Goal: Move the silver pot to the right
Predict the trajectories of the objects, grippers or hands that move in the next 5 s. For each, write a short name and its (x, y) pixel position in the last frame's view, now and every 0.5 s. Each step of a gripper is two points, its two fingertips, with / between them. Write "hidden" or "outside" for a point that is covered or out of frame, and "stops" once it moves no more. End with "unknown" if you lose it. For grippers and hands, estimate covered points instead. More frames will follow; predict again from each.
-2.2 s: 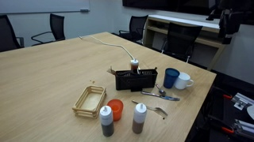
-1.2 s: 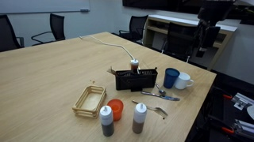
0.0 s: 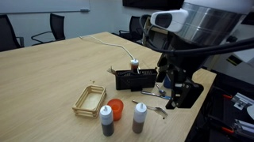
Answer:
black robot gripper: (160, 80)/(170, 107) (159, 83)/(170, 111) (146, 112)/(160, 140) (124, 140)/(134, 140) outside outside outside outside outside outside outside

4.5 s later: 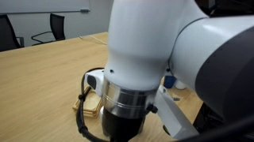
silver pot: hidden hidden hidden (129, 44) (131, 30) (140, 16) (144, 14) (148, 16) (154, 19) (161, 21) (165, 31)
black robot gripper: outside outside outside (137, 34)/(135, 37) (141, 24)/(139, 26) (151, 14)/(149, 14) (155, 13)/(153, 13) (158, 15)/(157, 15) (165, 19)/(163, 18) (171, 22)/(169, 21) (174, 31)/(172, 31)

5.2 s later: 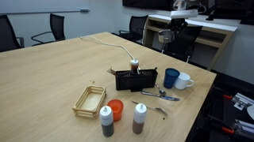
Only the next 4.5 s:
silver pot: (166, 36) (167, 43) (167, 50) (170, 52) (170, 56) (168, 63) (169, 66) (169, 68) (169, 70) (169, 71)
black robot gripper: (175, 36)/(173, 35) (172, 42)/(170, 41) (169, 48)/(168, 47) (171, 49)/(170, 48) (172, 52)/(171, 52) (172, 60)/(170, 60) (174, 60)/(170, 61) (176, 59)/(169, 62) (177, 57)/(168, 61) (178, 51)/(168, 54)

